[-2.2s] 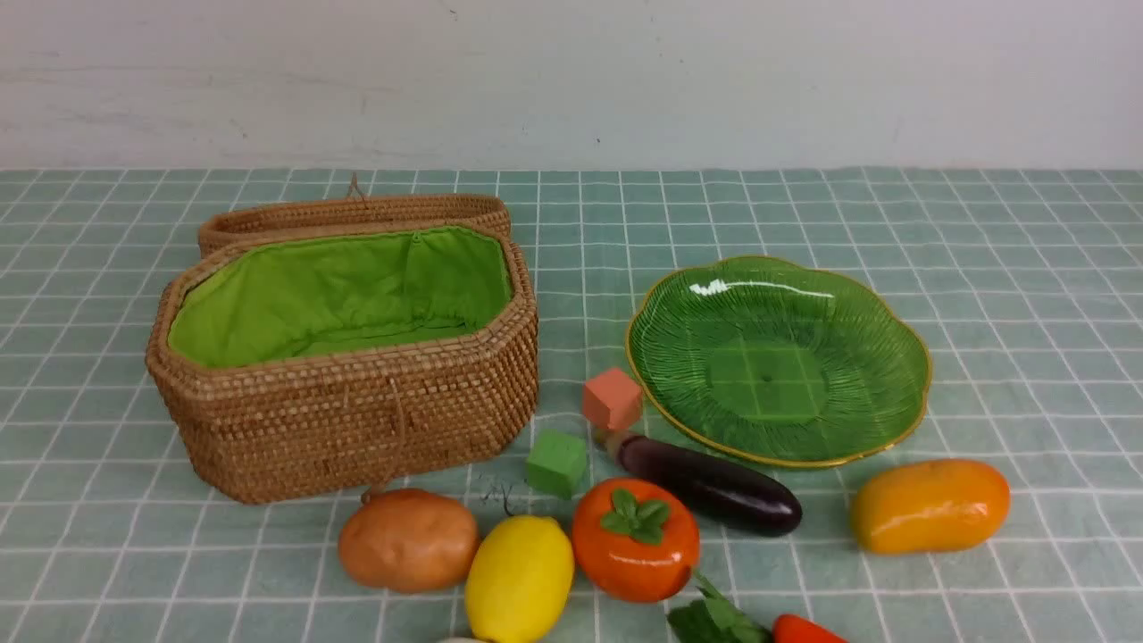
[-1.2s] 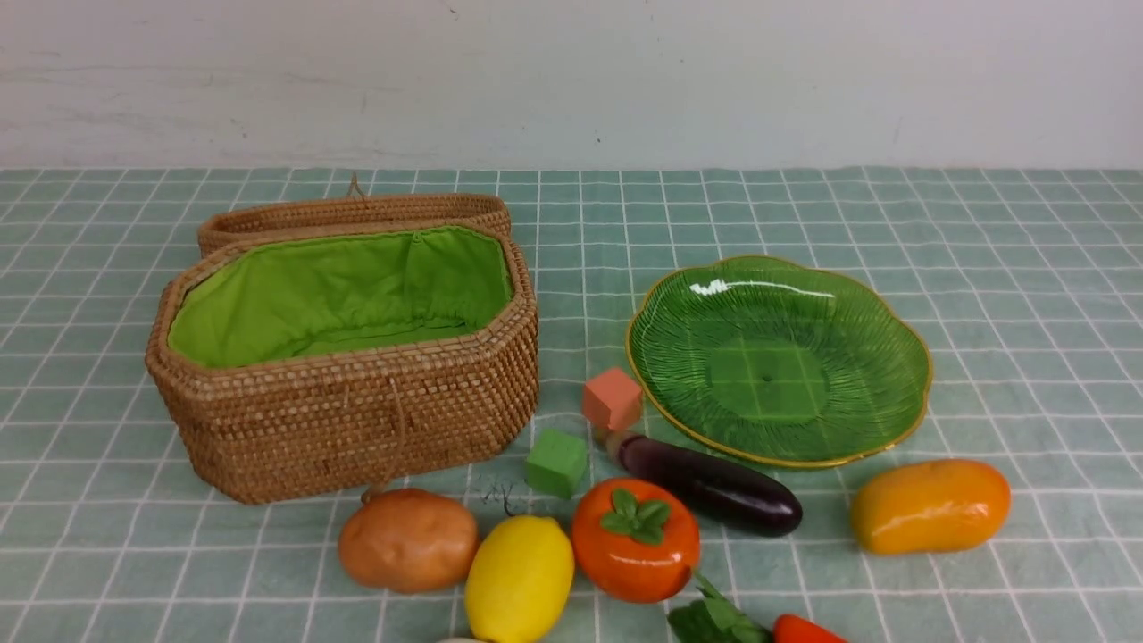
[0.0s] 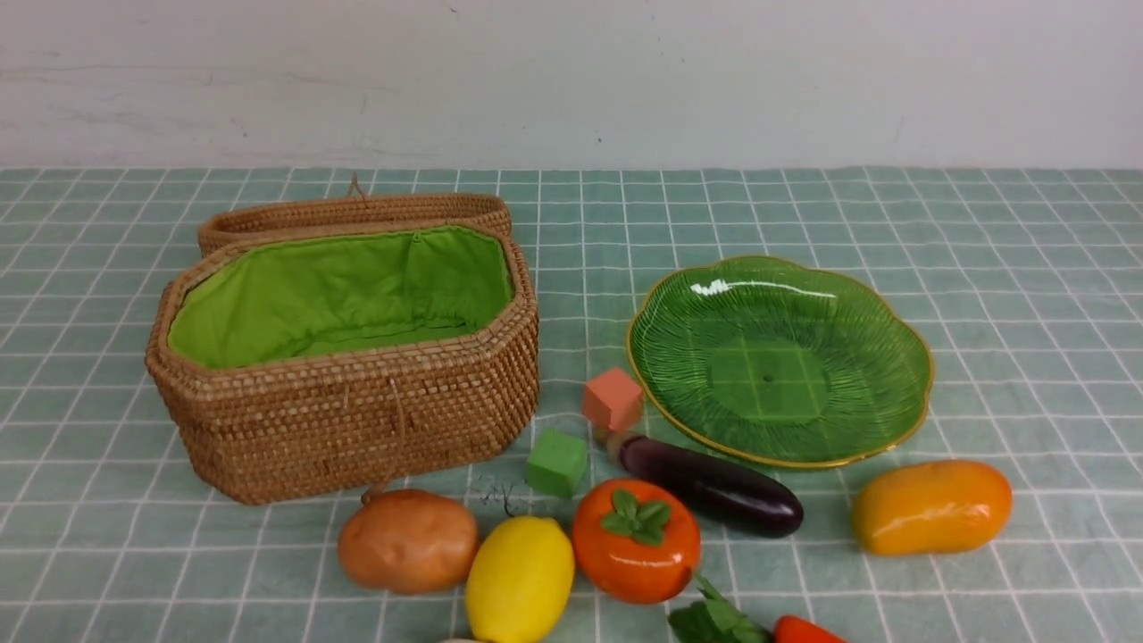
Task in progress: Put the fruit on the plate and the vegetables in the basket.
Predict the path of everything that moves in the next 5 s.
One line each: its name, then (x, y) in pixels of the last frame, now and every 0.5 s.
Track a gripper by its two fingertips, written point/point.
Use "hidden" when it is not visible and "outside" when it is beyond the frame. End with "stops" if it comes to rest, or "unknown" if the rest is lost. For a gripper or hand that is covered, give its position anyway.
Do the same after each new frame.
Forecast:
white radish with leaves: (461, 641) (461, 641) (461, 641) hidden hidden hidden hidden hidden (500, 631) (441, 419) (353, 268)
robot's left gripper: outside outside outside (288, 548)/(354, 558) outside/(512, 617) (437, 561)/outside (579, 621)/outside outside outside (505, 430)/(499, 508) (335, 202)/(361, 259)

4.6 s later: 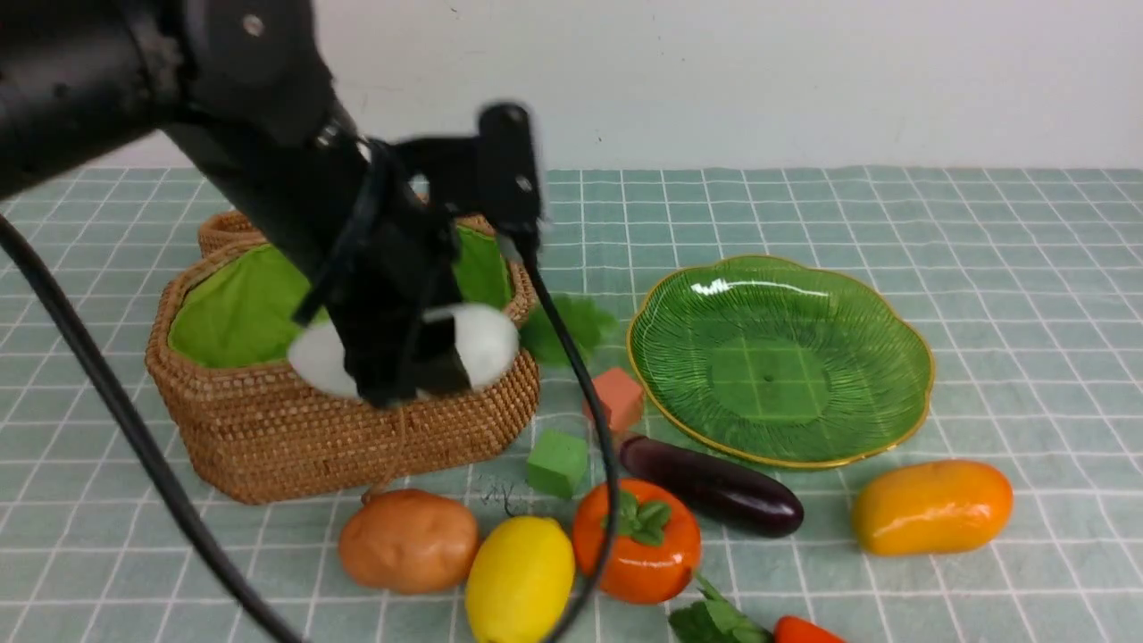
white radish with leaves: (422, 348) (336, 248) (351, 318) hidden (357, 347) (357, 347) (357, 347) (357, 347) hidden (357, 347) (357, 347)
brown potato: (409, 541) (409, 541) (409, 541) (409, 541) (409, 541) (417, 535) (420, 531) (414, 522) (420, 473) (364, 261) (342, 260)
robot's left gripper: (452, 322)/(458, 393) (340, 220)/(366, 275) (315, 252)/(356, 327) (309, 343)/(341, 425) (424, 467)/(418, 555) (429, 488)/(423, 576) (427, 493)/(426, 574) (418, 495)/(417, 576) (407, 446)/(413, 530) (353, 217)/(377, 301) (290, 202)/(336, 260)

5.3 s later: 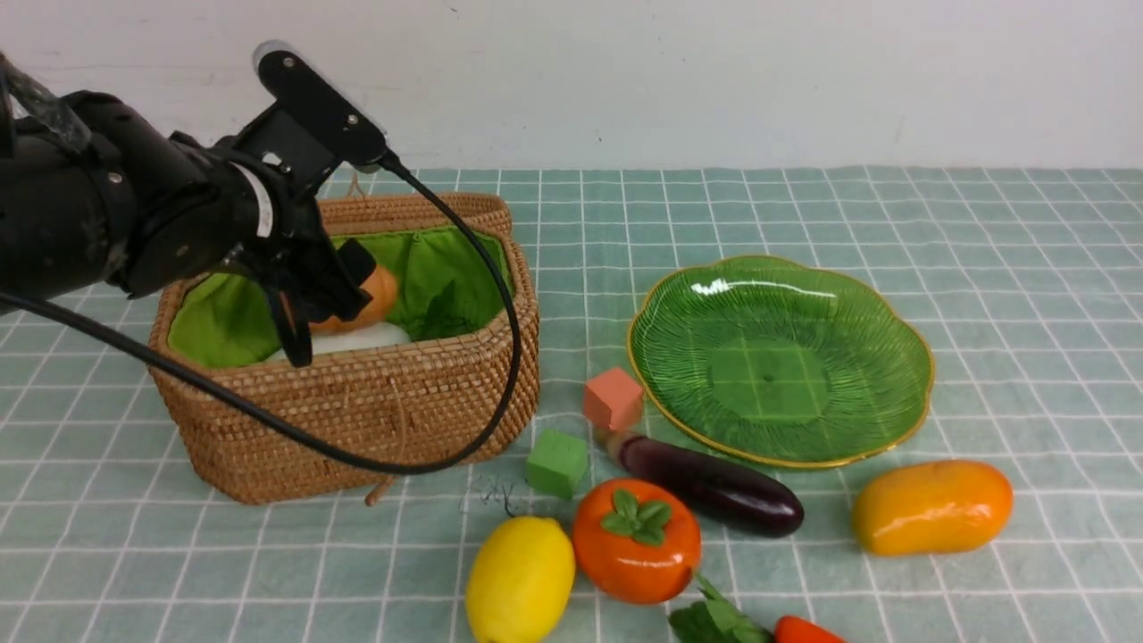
brown potato: (336, 296) (296, 309) (299, 306) (300, 305) hidden (300, 305) (300, 305) (300, 305) hidden hidden (300, 305)
yellow lemon: (520, 581) (520, 581) (520, 581) (503, 557) (505, 430) (698, 296) (726, 363) (724, 366) (731, 374) stops
orange-red persimmon: (636, 541) (636, 541) (636, 541) (635, 542) (634, 543) (634, 543) (634, 543) (635, 543) (638, 542) (650, 542) (669, 534)
robot's left gripper: (276, 206)/(350, 272) (360, 291)/(428, 294) (473, 559)/(545, 613) (481, 558)/(558, 600) (439, 392)/(524, 441) (685, 269)/(766, 295) (701, 342)/(777, 367) (666, 349)/(746, 375) (577, 502)/(659, 508) (596, 545)/(676, 531) (608, 537)/(669, 526)

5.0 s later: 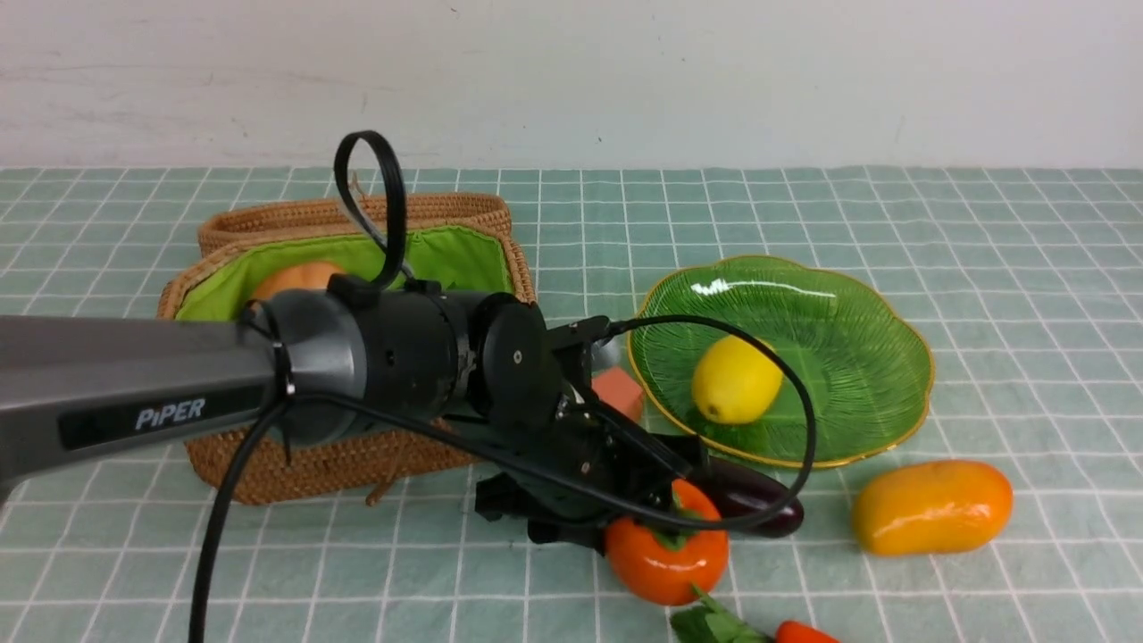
yellow lemon: (738, 379) hidden (734, 379) (717, 380) stops
orange-red persimmon: (666, 543) (714, 406) (809, 299) (805, 315) (807, 361) (799, 352) stops
robot's left gripper: (609, 538)/(669, 526) (622, 432)/(687, 431) (758, 279)/(816, 277) (754, 311)/(835, 307) (692, 226)/(766, 239) (233, 262)/(237, 263) (5, 591)/(5, 591) outside outside outside outside

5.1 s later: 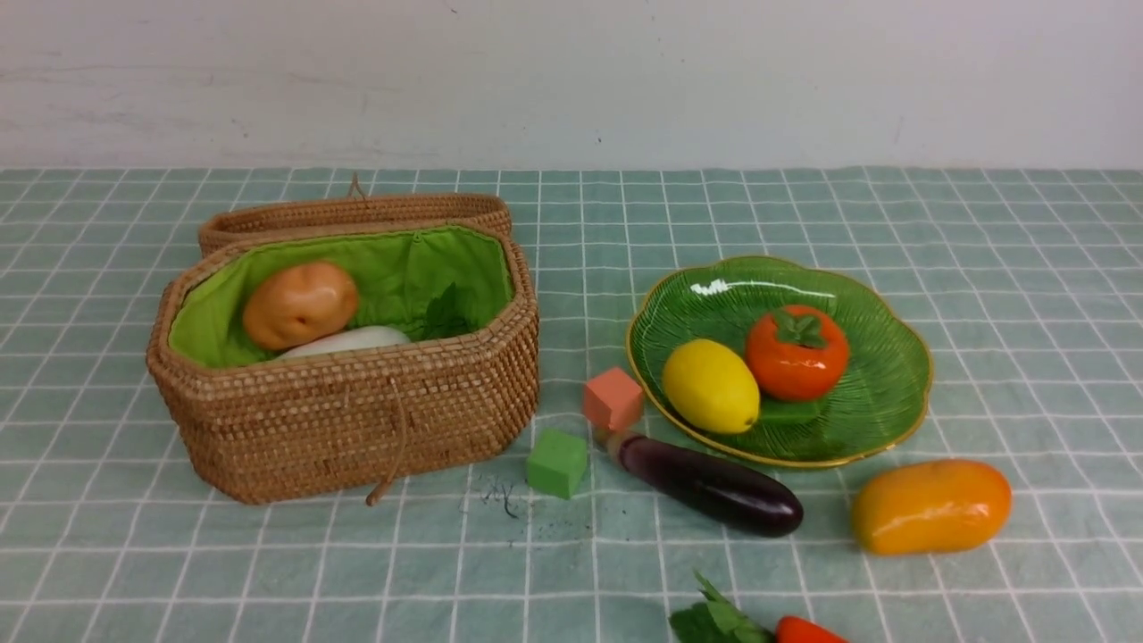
carrot with leaves: (804, 634) (804, 634) (804, 634) (804, 634) (804, 634) (804, 634) (804, 634) (804, 634) (807, 634) (804, 593) (607, 284)
robot's right gripper: outside outside outside outside outside outside outside outside outside/(945, 593) outside/(835, 636) (531, 225)/(572, 188)

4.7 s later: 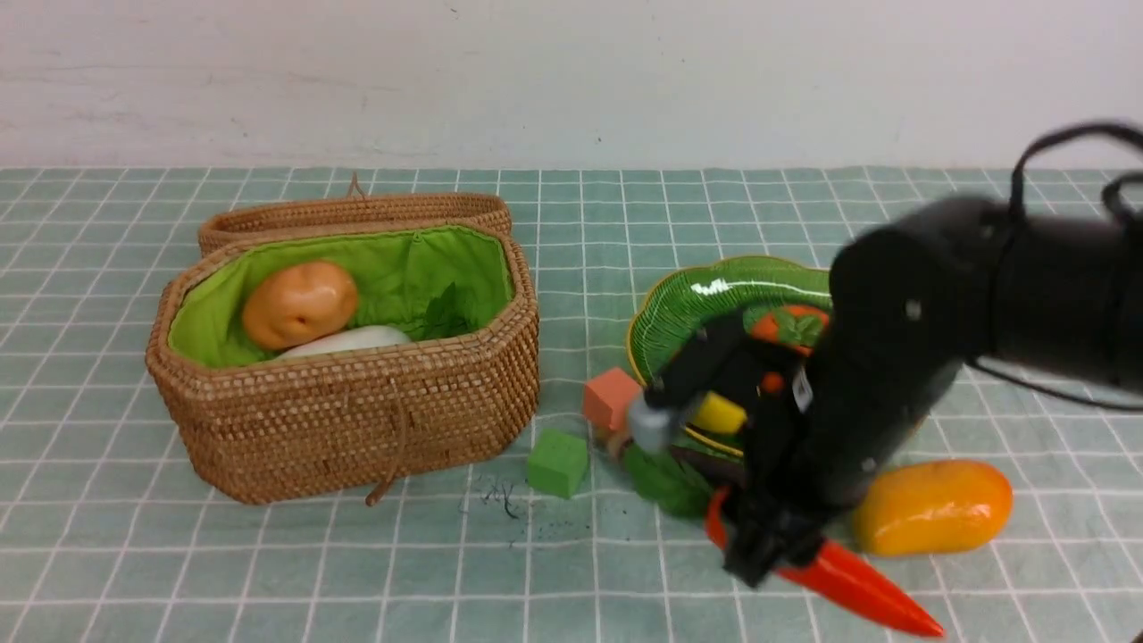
carrot with leaves: (795, 552) (482, 105) (426, 184) (393, 230) hidden hidden hidden hidden hidden hidden hidden
orange mango: (931, 507) (931, 507) (931, 507) (931, 507) (931, 507) (931, 507) (925, 514) (927, 527) (875, 309) (834, 311) (850, 375)
robot's right gripper: (751, 583)/(776, 533) (427, 85)/(478, 57) (358, 224)/(399, 185) (324, 273)/(391, 208) (633, 393)/(642, 310) (919, 457)/(940, 393) (944, 513)/(945, 436) (937, 580)/(933, 514) (863, 346)/(900, 295) (801, 355)/(850, 322) (796, 324)/(858, 287)

